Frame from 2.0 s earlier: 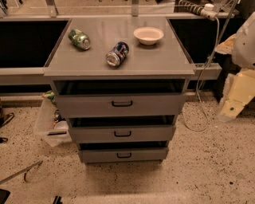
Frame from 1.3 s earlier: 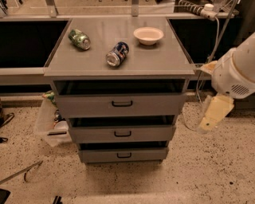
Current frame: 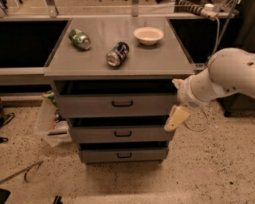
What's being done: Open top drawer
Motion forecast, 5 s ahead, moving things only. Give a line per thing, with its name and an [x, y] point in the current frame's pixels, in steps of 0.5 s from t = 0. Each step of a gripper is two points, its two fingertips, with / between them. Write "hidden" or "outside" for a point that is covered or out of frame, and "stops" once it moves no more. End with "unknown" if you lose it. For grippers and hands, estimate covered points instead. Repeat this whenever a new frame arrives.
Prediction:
robot gripper: [173, 80]/[167, 129] [158, 89]/[156, 132] [154, 92]/[152, 134] [149, 91]/[146, 132] [144, 90]/[141, 131] [141, 90]/[138, 131] [139, 88]/[137, 129] [139, 86]/[136, 127] [139, 84]/[136, 124] [138, 83]/[136, 121] [135, 88]/[135, 125]

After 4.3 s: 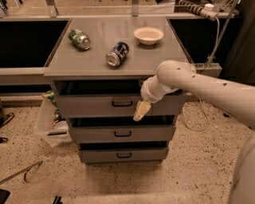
gray top drawer: [121, 98] [121, 98] [121, 100] [121, 103] [121, 105] [121, 107] [121, 112] [121, 117] [121, 118] [121, 120] [121, 121]
robot gripper: [139, 81]/[136, 120] [136, 86]/[135, 123] [133, 93]/[135, 130] [132, 98]/[134, 136] [133, 101]/[136, 140] [134, 104]/[138, 143] [134, 111]/[139, 152] [135, 118]/[141, 161] [135, 122]/[142, 165] [136, 127]/[143, 171] [137, 130]/[143, 176]

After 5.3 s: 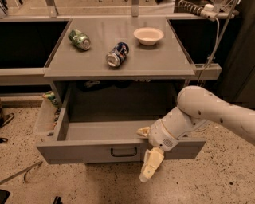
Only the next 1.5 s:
gray top drawer: [121, 122] [121, 124] [122, 129] [122, 129]
robot gripper: [137, 132]/[143, 180] [136, 136]/[143, 186] [135, 145]/[143, 196] [134, 145]/[143, 197]

